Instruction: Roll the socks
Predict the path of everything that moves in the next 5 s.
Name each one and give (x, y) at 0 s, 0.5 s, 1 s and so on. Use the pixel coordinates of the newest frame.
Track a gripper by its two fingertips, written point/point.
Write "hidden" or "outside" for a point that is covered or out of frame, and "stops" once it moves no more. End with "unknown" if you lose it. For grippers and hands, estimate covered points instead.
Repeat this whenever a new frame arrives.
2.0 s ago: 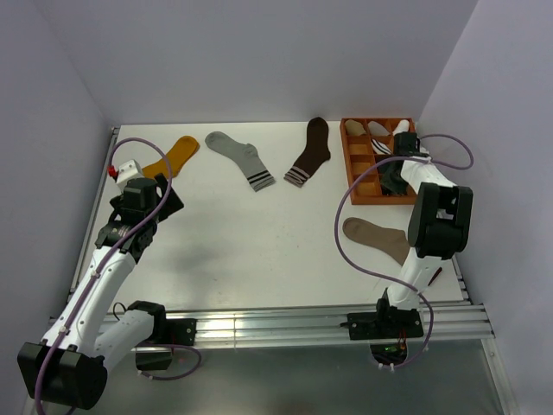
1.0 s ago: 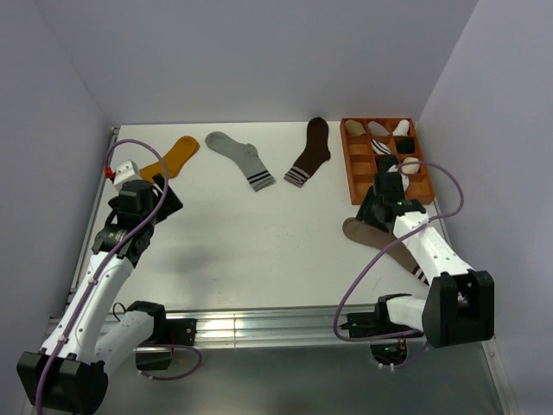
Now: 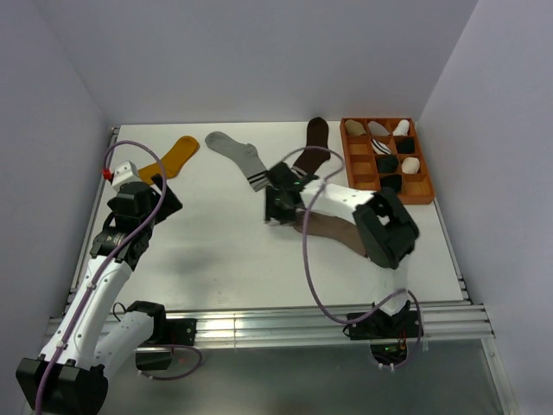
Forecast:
tan sock with maroon striped cuff: (339, 232) (341, 234) (334, 229) (278, 223) (258, 222) (259, 221) (256, 228) (252, 237) (264, 238) (281, 237) (286, 235)
robot's left gripper: (146, 211)/(173, 196) (143, 210)/(171, 195) (143, 210)/(171, 195) (144, 211)/(171, 196) (190, 218)/(212, 204) (225, 222)/(244, 208) (227, 204)/(248, 193) (190, 178)/(211, 162) (151, 199)/(175, 183) (153, 201)/(177, 186) (155, 202)/(179, 187)
robot's right gripper: (266, 222)/(279, 222) (265, 221)/(279, 219) (320, 231)/(333, 232) (248, 221)/(260, 221) (292, 218)/(299, 217) (303, 229)/(308, 229) (267, 271)/(272, 269) (261, 224)/(265, 222) (245, 223)/(248, 220) (294, 220)/(296, 219) (287, 232)/(291, 231)

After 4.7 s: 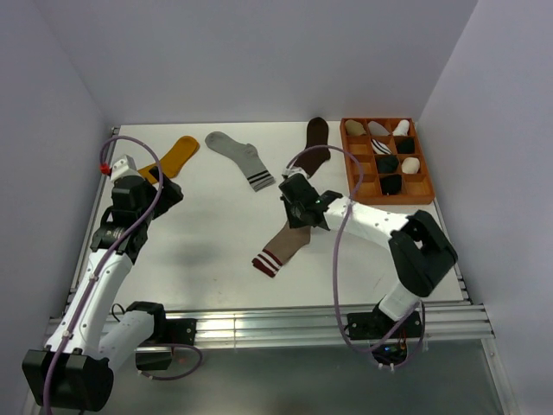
tan sock with maroon striped cuff: (289, 236) (283, 233) (276, 226) stops
robot's left gripper: (153, 202)/(178, 187) (155, 202)/(179, 187) (153, 203)/(176, 187) (154, 202)/(177, 187) (156, 203)/(179, 188) (156, 203)/(180, 188) (156, 203)/(179, 188) (156, 203)/(179, 188) (176, 214)/(196, 201) (218, 241)/(236, 230) (260, 244)/(277, 240)
robot's right gripper: (292, 221)/(296, 220) (281, 240)/(284, 238) (259, 236)/(265, 232) (248, 255)/(254, 249) (252, 262)/(257, 257) (254, 259)/(254, 259) (255, 260)/(255, 260) (257, 261)/(257, 261) (258, 268)/(258, 268) (264, 247)/(270, 242) (293, 218)/(297, 217)

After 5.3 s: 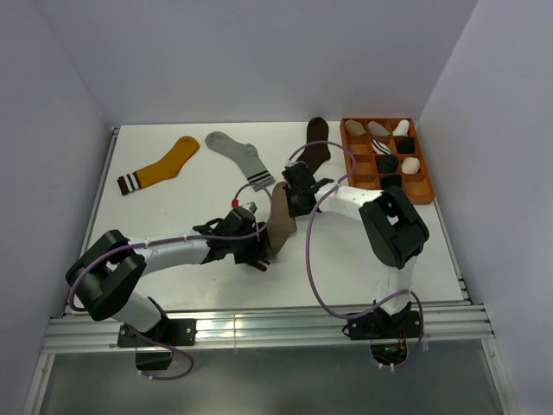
robot's left gripper: (257, 259)/(275, 256) (247, 238)/(270, 234) (195, 228)/(217, 213) (191, 239)/(212, 223) (194, 240)/(214, 224) (203, 243)/(223, 228) (218, 249)/(236, 237) (227, 251)/(241, 241) (235, 255)/(248, 245) (245, 252)/(250, 248) (245, 250)/(245, 250)
robot's right gripper: (293, 213)/(296, 213) (285, 208)/(293, 205) (253, 266)/(263, 255) (248, 271)/(255, 260) (252, 267)/(253, 266) (253, 260)/(253, 260) (252, 255)/(252, 255) (255, 256)/(255, 256) (257, 256)/(257, 256) (256, 256)/(256, 256) (252, 258)/(257, 254)

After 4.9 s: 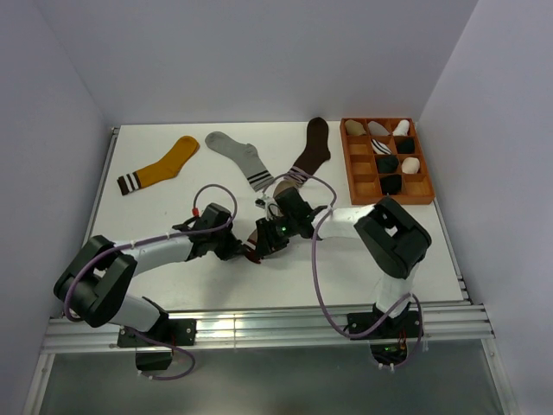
robot's left gripper: (245, 250)/(245, 250) (244, 251)/(244, 251) (244, 252)/(244, 252) (245, 251)/(245, 251) (240, 250)/(242, 248) (232, 243)/(239, 237) (232, 258)/(239, 253) (241, 253)/(247, 248) (244, 250)/(248, 247) (248, 247)/(250, 245) (248, 247)/(250, 245)
robot's right gripper: (254, 257)/(258, 255) (251, 264)/(258, 256) (248, 267)/(255, 257) (250, 263)/(252, 261) (251, 261)/(251, 261) (257, 257)/(257, 257) (258, 255)/(258, 255) (258, 255)/(258, 255) (258, 255)/(258, 255) (259, 250)/(265, 250) (258, 250)/(260, 249)

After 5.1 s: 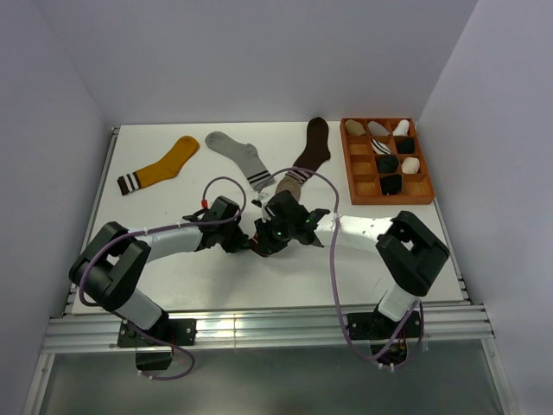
robot's left gripper: (248, 247)/(250, 245) (248, 247)/(250, 245) (248, 247)/(250, 246) (248, 247)/(250, 246) (247, 248)/(249, 246) (247, 247)/(249, 246) (231, 249)/(238, 244) (227, 256)/(235, 249) (236, 257)/(244, 250) (240, 253)/(247, 246) (248, 253)/(249, 252)

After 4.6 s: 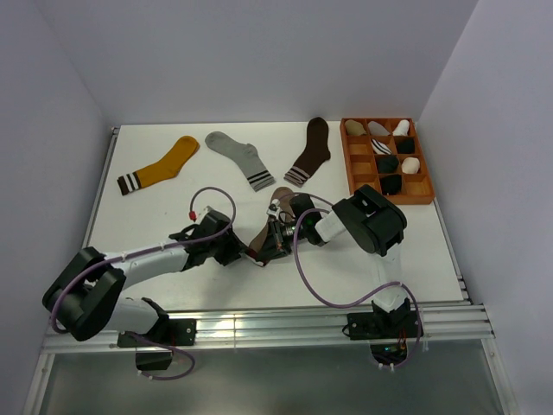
robot's left gripper: (240, 255)/(248, 248) (249, 252)/(250, 252) (251, 251)/(251, 251) (249, 252)/(249, 252) (251, 252)/(251, 252) (251, 252)/(251, 252) (251, 252)/(251, 252) (252, 252)/(252, 252) (243, 255)/(253, 249) (235, 253)/(247, 242) (249, 259)/(259, 249)
robot's right gripper: (256, 260)/(256, 260) (258, 260)/(258, 260) (256, 251)/(262, 248) (253, 251)/(260, 246) (269, 257)/(275, 252) (259, 262)/(266, 254) (255, 264)/(261, 256) (256, 265)/(262, 258) (260, 260)/(260, 260) (267, 258)/(267, 258) (269, 260)/(269, 260)

